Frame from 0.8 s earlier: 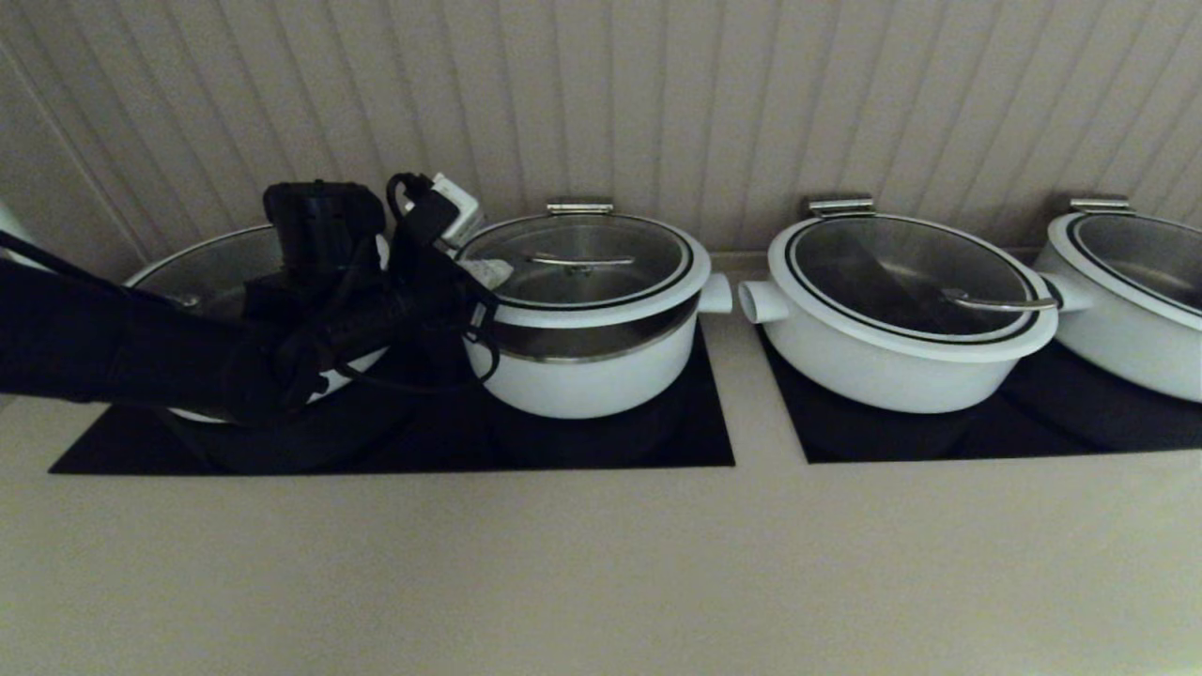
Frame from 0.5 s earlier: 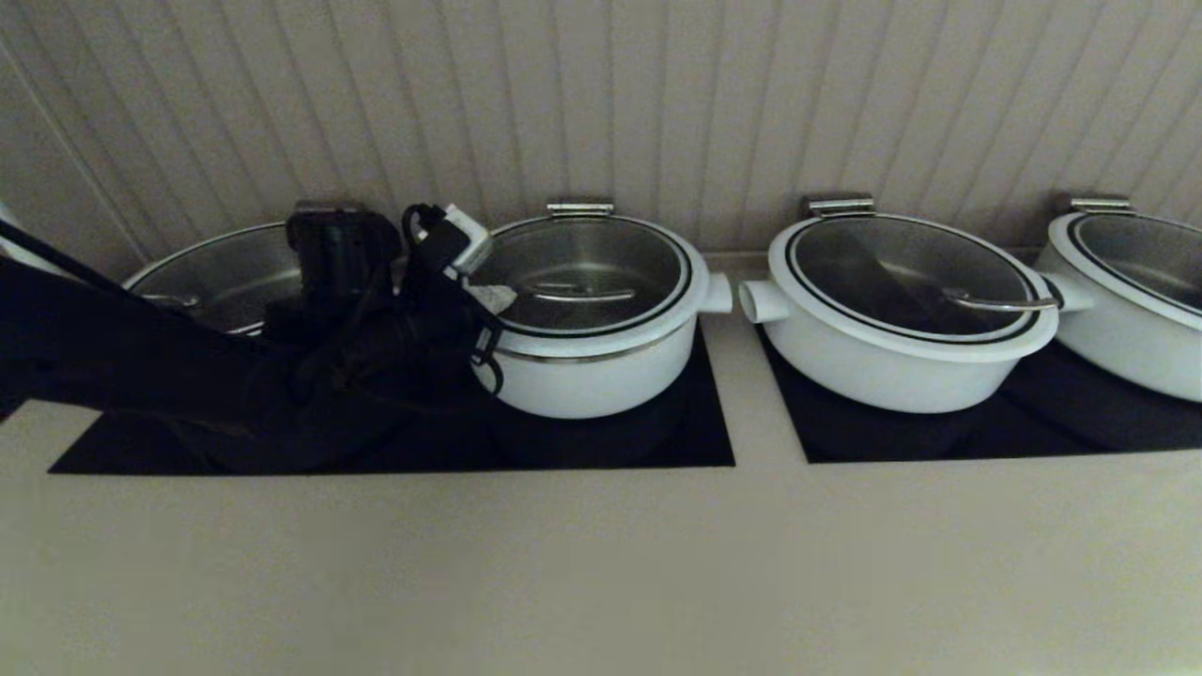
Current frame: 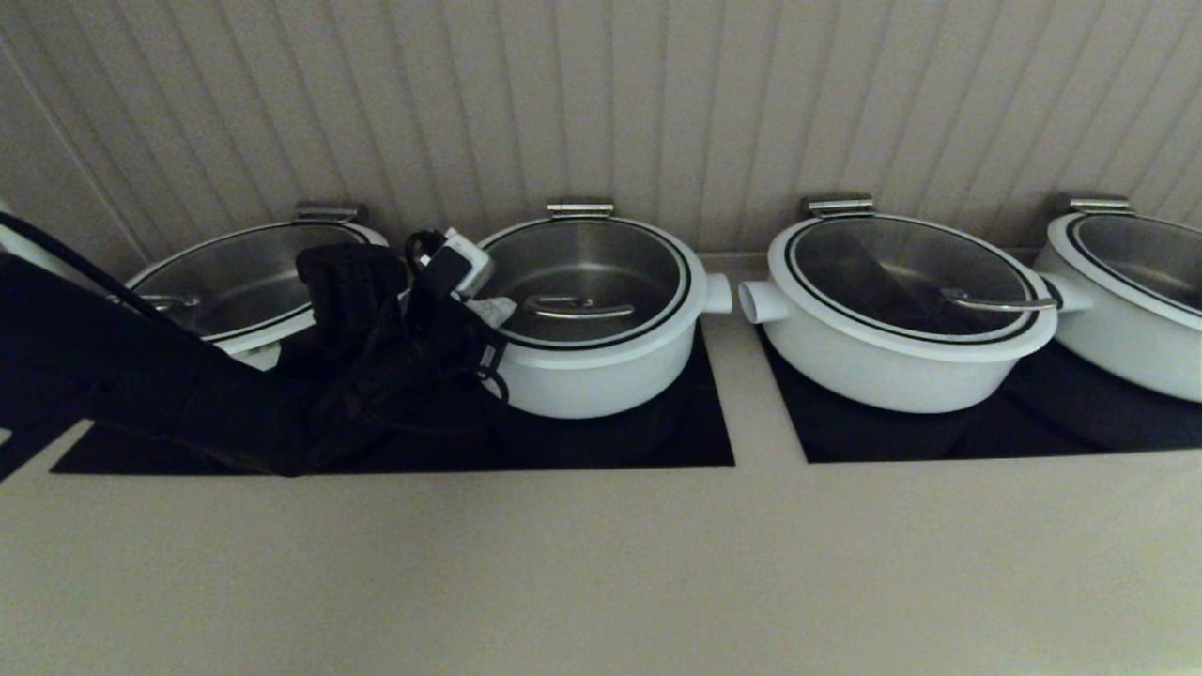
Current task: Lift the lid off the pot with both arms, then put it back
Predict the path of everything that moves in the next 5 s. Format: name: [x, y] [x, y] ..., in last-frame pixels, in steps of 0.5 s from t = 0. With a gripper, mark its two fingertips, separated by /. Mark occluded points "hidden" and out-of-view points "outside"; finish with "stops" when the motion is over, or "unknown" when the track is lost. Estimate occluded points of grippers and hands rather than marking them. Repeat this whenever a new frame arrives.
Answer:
robot's left gripper: [514, 305]/[516, 307] [496, 318]/[498, 319] [362, 365]/[364, 366] [256, 419]/[260, 420] [230, 458]/[234, 459] [177, 533]/[181, 534] [123, 647]/[128, 648] outside outside outside outside

